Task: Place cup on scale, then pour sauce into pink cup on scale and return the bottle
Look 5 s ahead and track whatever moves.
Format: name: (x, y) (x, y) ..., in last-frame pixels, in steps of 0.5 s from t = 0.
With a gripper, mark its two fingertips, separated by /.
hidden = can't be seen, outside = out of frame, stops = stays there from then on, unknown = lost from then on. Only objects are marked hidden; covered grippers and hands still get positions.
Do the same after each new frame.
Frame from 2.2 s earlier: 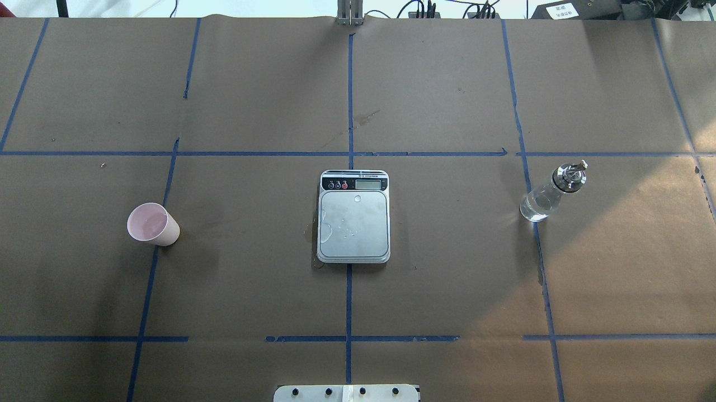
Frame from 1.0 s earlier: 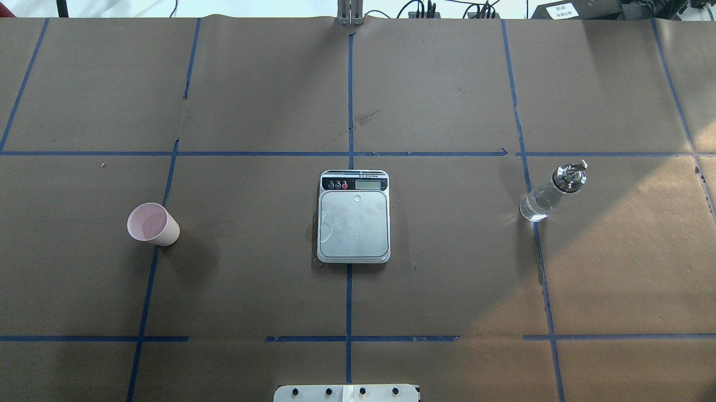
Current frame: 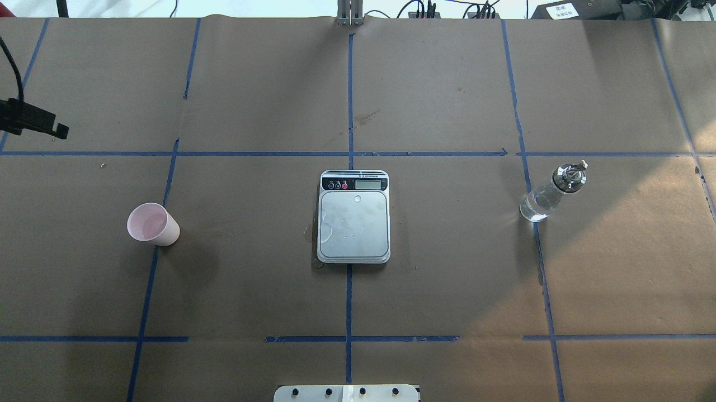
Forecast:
pink cup: (153, 224) (153, 224) (153, 224) (153, 224) (153, 224) (153, 222) (165, 206) (244, 186) (324, 202) (344, 204) (353, 205)
robot's left gripper: (22, 127)/(63, 132) (85, 182)/(127, 177) (107, 210)/(149, 205) (113, 224)/(155, 220) (122, 230)/(150, 227) (135, 223)/(137, 223) (135, 198)/(137, 198) (231, 185)/(232, 185) (310, 210)/(312, 210) (326, 206)/(327, 206) (337, 213)/(338, 212)

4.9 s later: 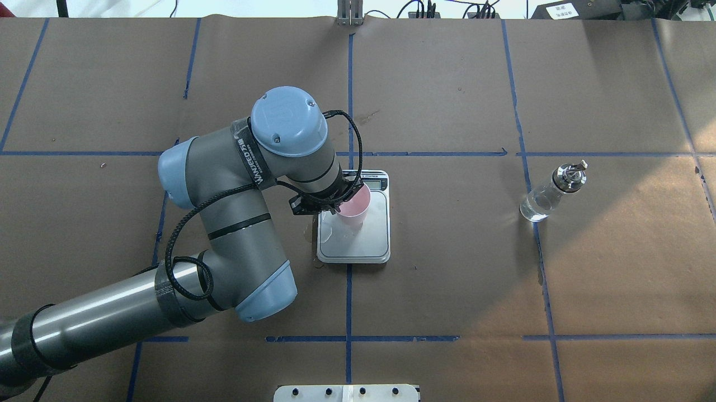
robot's left gripper: (336, 211)/(337, 211) (331, 217)/(349, 210) (312, 211)/(360, 194) (278, 162)/(330, 142) (218, 117)/(273, 100) (126, 82)/(185, 77) (40, 77)/(100, 87) outside/(27, 107) outside stops
robot's right gripper: outside outside outside outside (622, 174)/(674, 186) (568, 211)/(616, 221) (557, 207)/(605, 214) (549, 200)/(595, 205) (538, 199)/(583, 203) (529, 197)/(573, 201) (530, 197)/(574, 200)

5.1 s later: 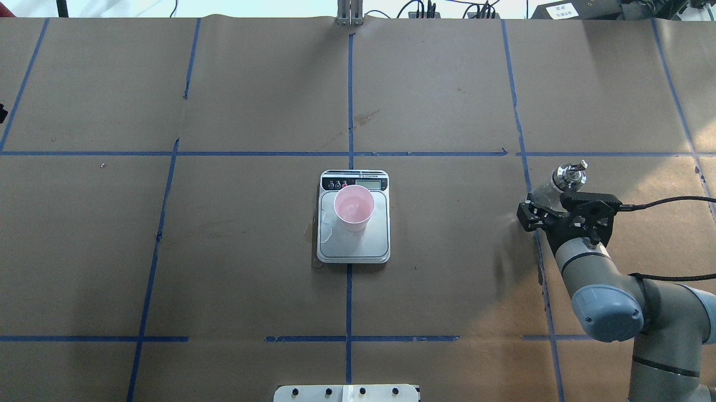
clear glass bottle with metal spout: (552, 194) (552, 192) (546, 179) (521, 164) (490, 157) (472, 158) (454, 158) (438, 157) (443, 145) (446, 137) (446, 136)
robot's left gripper: outside/(0, 116) outside/(1, 116) outside/(1, 116) outside outside outside stops
robot's right gripper: (530, 197)/(574, 200) (533, 194)/(566, 196) (526, 183)/(559, 181) (502, 173)/(535, 162) (478, 166)/(508, 147) (455, 172)/(477, 151) (441, 174)/(453, 152) (446, 162)/(448, 140) (454, 148)/(448, 127) (460, 140)/(447, 119) (458, 140)/(448, 120)

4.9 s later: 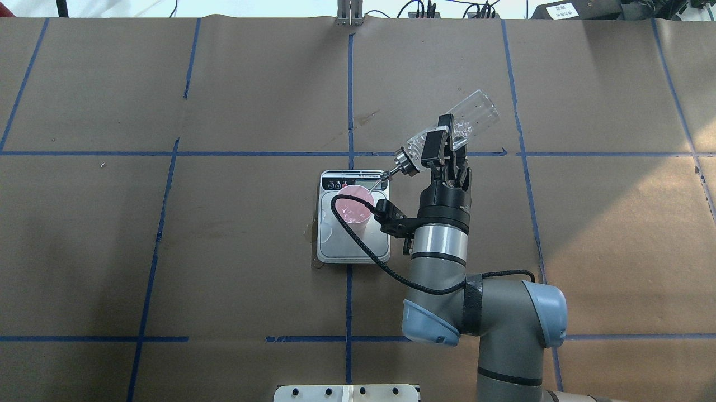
clear glass bottle with metal spout: (446, 135) (443, 143) (431, 160) (432, 162) (483, 145) (536, 132) (550, 148) (557, 169) (548, 182) stops
robot's right gripper: (459, 139)/(447, 118) (448, 156)/(450, 135) (433, 167)/(447, 147) (430, 171)/(458, 153) (464, 152)/(500, 142) (514, 145)/(548, 142) (537, 158)/(568, 158) (535, 178)/(566, 176) (526, 188)/(557, 186) stops

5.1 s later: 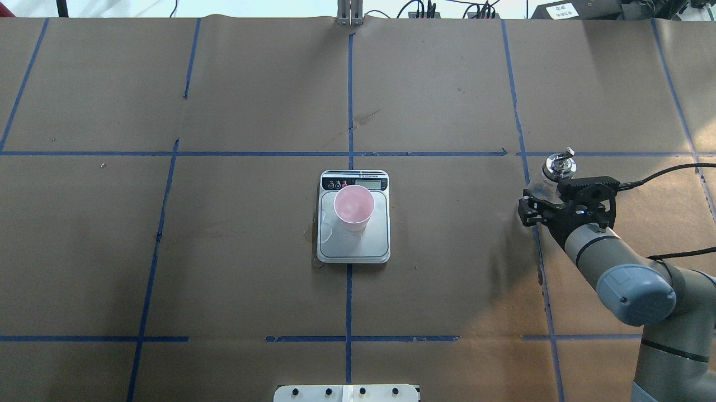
robot's right gripper: (526, 193)/(556, 190) (521, 196)/(564, 192) (522, 216)/(565, 211) (547, 236)/(593, 231) (600, 234)/(653, 226) (701, 204)/outside outside outside outside outside outside

